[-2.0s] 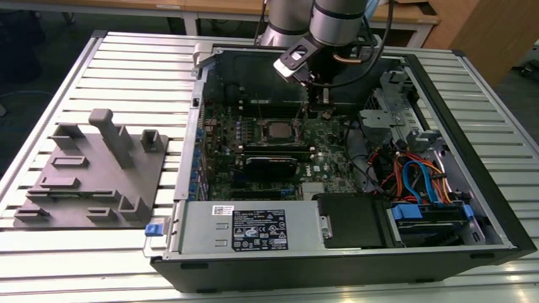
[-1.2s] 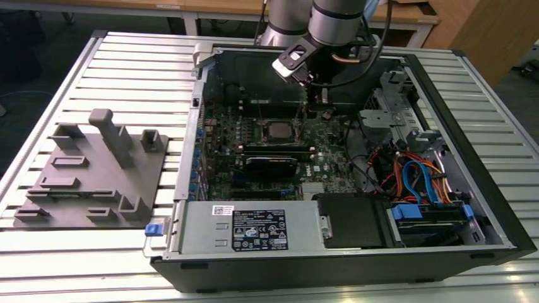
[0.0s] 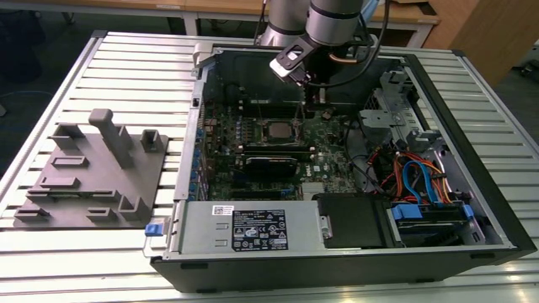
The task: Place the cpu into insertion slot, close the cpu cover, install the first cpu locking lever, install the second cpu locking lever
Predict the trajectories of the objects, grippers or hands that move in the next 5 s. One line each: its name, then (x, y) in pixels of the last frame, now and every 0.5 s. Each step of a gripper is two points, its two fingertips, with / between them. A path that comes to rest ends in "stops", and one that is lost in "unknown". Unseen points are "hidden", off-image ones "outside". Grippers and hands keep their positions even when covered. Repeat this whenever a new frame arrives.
metal cpu locking lever: (298, 109) (298, 109) (294, 111) (285, 115) (281, 116) stops
gripper: (306, 122)/(306, 122) (305, 122)/(305, 122) (304, 122)/(304, 122) (304, 122)/(304, 122) (304, 122)/(304, 122) (301, 122)/(301, 122) (296, 123)/(296, 123) (292, 125)/(292, 125) (289, 127)/(289, 127) (282, 128)/(282, 128) (278, 129)/(278, 129)

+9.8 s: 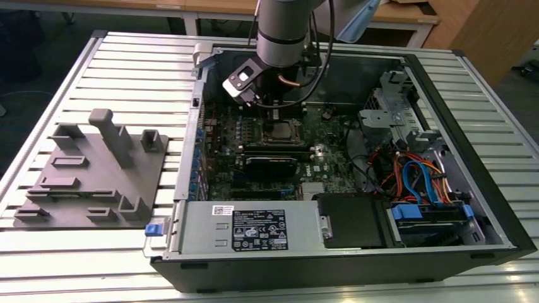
gripper: (268, 133)/(268, 133) (268, 134)/(268, 133) (268, 134)/(268, 134) (268, 133)/(268, 133) (268, 133)/(268, 133) (274, 133)/(274, 133) (280, 133)/(280, 133) stops

